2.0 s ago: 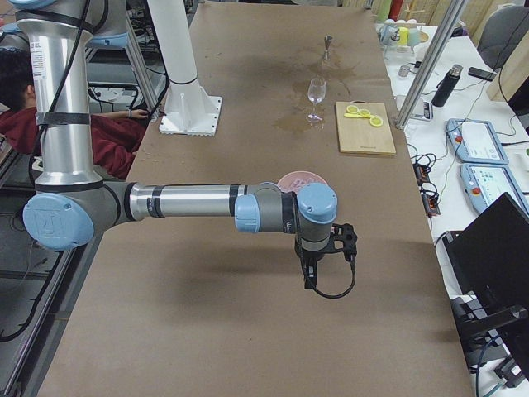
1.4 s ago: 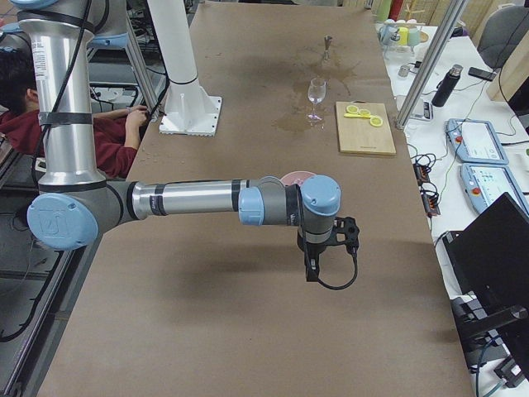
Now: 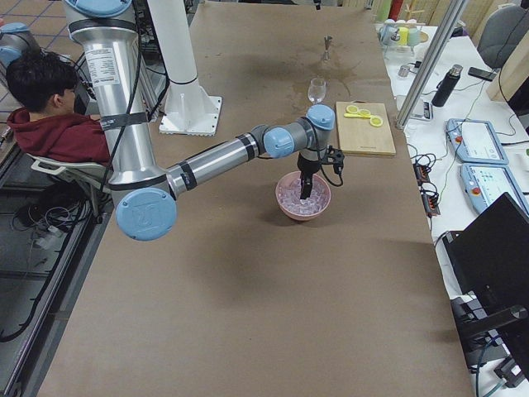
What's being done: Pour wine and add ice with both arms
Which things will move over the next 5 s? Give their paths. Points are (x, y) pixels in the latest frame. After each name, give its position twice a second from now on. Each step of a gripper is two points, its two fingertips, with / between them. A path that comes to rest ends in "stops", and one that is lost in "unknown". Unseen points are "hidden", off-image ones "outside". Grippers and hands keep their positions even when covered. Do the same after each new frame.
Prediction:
robot's left gripper: (317, 3)/(317, 9) (314, 18)/(313, 23) (313, 28)/(311, 34) (315, 34)/(313, 40) (318, 36)/(316, 44) (319, 40)/(317, 47) (320, 40)/(318, 48) (321, 41)/(319, 49) (321, 47)/(319, 55) stops
robot's right gripper: (304, 179)/(304, 198) (297, 188)/(298, 206) (297, 189)/(297, 206) (299, 192)/(299, 208) (304, 194)/(305, 206) (308, 195)/(308, 204) (307, 193)/(307, 204) (305, 193)/(304, 203) stops

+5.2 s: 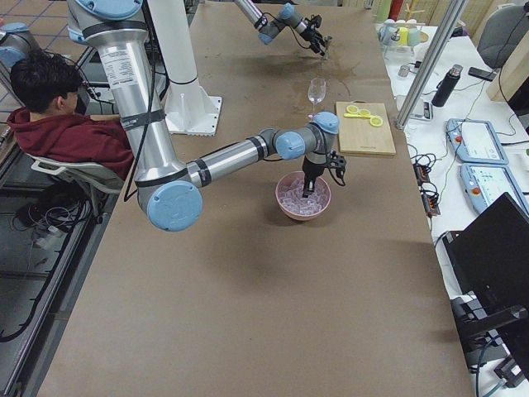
steel jigger: (327, 47) (327, 47) (327, 47) (327, 47) (328, 47) (328, 48) (328, 48) (329, 48) (330, 48) (335, 47) (340, 47)
clear ice cube: (306, 196) (307, 194) (309, 189) (312, 178) (313, 172) (314, 171) (314, 169) (315, 168) (316, 166) (316, 162) (316, 158)
robot's left gripper: (324, 46)/(322, 55) (325, 46)/(324, 54) (327, 46)/(326, 52) (328, 46)/(328, 52) (329, 48)/(328, 53) (329, 49)/(329, 53) (329, 50)/(329, 52) (330, 50)/(329, 52) (330, 50)/(330, 52) (335, 50)/(334, 52) (344, 49)/(343, 51)
robot's right gripper: (305, 193)/(305, 197) (308, 190)/(308, 194) (308, 187)/(308, 191) (311, 176)/(311, 180) (313, 167)/(314, 172) (314, 166)/(315, 171) (313, 164)/(314, 169) (315, 163)/(315, 168) (315, 162)/(315, 166) (315, 157)/(315, 162) (314, 154)/(315, 159)

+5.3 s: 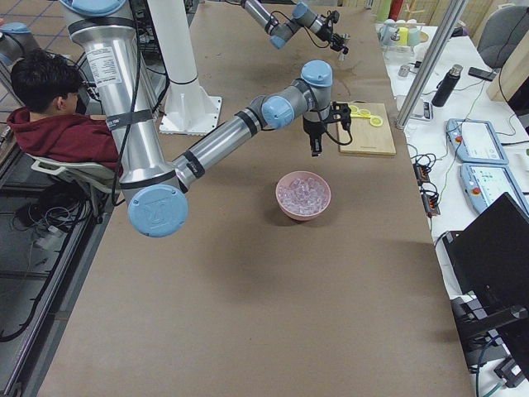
steel jigger: (344, 46) (339, 54) (335, 60) (332, 62) (330, 65) (328, 66) hidden hidden hidden hidden hidden
clear ice cube: (316, 156) (315, 154) (315, 153) (315, 152) (315, 152) (315, 151) (315, 150) (316, 149) (316, 148) (317, 146) (318, 144)
robot's left gripper: (346, 51)/(346, 53) (341, 62)/(341, 64) (336, 66)/(335, 68) (334, 65)/(333, 68) (332, 68)/(330, 72) (332, 68)/(330, 71) (333, 66)/(330, 70) (333, 66)/(330, 70) (329, 69)/(327, 73) stops
robot's right gripper: (314, 151)/(315, 155) (314, 148)/(315, 153) (314, 148)/(315, 153) (314, 147)/(315, 152) (314, 147)/(315, 152) (314, 146)/(315, 151) (314, 146)/(315, 151) (314, 145)/(315, 150) (315, 142)/(316, 147) stops

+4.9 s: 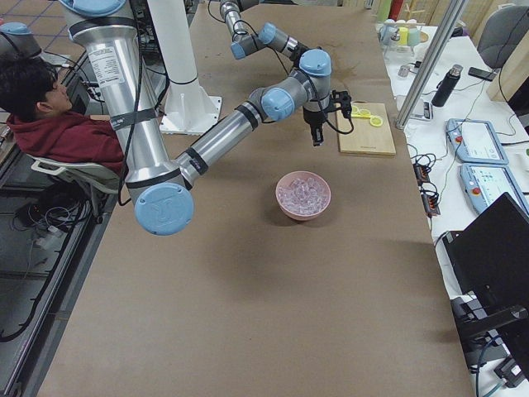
clear ice cube: (317, 145) (319, 141) (320, 137) (322, 133) (325, 127) (326, 125) (329, 123) (332, 118) (335, 111) (337, 104) (336, 98)
robot's left gripper: (329, 68)/(326, 73) (330, 68)/(327, 72) (331, 66)/(328, 70) (332, 65)/(329, 69) (333, 64)/(330, 68) (334, 62)/(331, 65) (335, 61)/(332, 64) (335, 61)/(332, 64) (334, 62)/(331, 65) (334, 61)/(331, 64) (335, 53)/(333, 57)
robot's right gripper: (316, 140)/(317, 145) (316, 139)/(317, 144) (318, 136)/(319, 140) (320, 128)/(322, 133) (323, 122)/(324, 127) (324, 121)/(325, 126) (327, 119)/(329, 123) (331, 114)/(333, 119) (333, 112)/(334, 116) (337, 100)/(338, 105) (337, 96)/(338, 100)

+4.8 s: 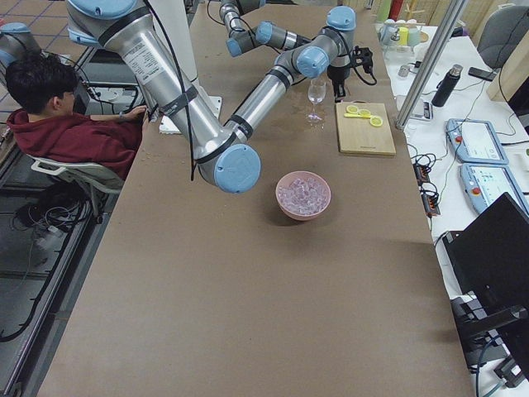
clear ice cube: (338, 101) (333, 94) (328, 88) (321, 82) (318, 80) (318, 81) (318, 82) (317, 86) (317, 92) (317, 97) (317, 97)
robot's left gripper: (334, 56)/(331, 60) (337, 51)/(334, 55) (338, 44)/(335, 49) (337, 38)/(334, 42) (334, 35)/(331, 38) (331, 36)/(329, 39) (331, 38)/(330, 40) (329, 40)/(328, 42) stops
robot's right gripper: (337, 97)/(338, 102) (336, 93)/(337, 97) (327, 83)/(328, 87) (318, 76)/(318, 79) (319, 75)/(319, 78) (321, 78)/(322, 81) (318, 79)/(319, 82) (317, 78)/(317, 81) (317, 74)/(318, 82) (324, 69)/(326, 82) (342, 95)/(348, 109)

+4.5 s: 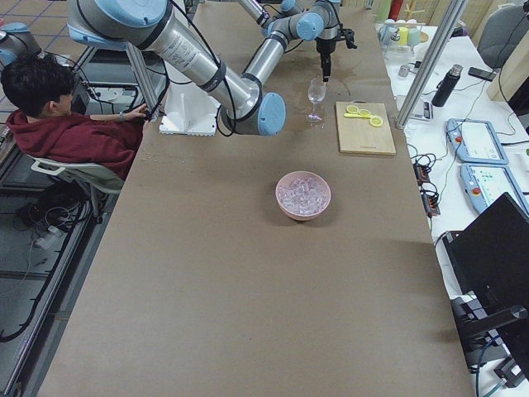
robot's left gripper: (328, 42)/(327, 44) (327, 43)/(327, 45) (327, 44)/(326, 46) (327, 44)/(326, 46) (327, 44)/(326, 47) (327, 43)/(326, 47) (326, 42)/(325, 47) (319, 39)/(317, 46) (319, 22)/(317, 28) (323, 2)/(321, 9) outside
robot's right gripper: (323, 69)/(325, 82) (341, 92)/(347, 106) (349, 143)/(357, 161) (339, 197)/(346, 220) (315, 233)/(318, 261) (307, 246)/(310, 275) (309, 249)/(311, 277) (312, 246)/(314, 274) (312, 244)/(314, 273) (309, 242)/(311, 271) (306, 239)/(308, 268)

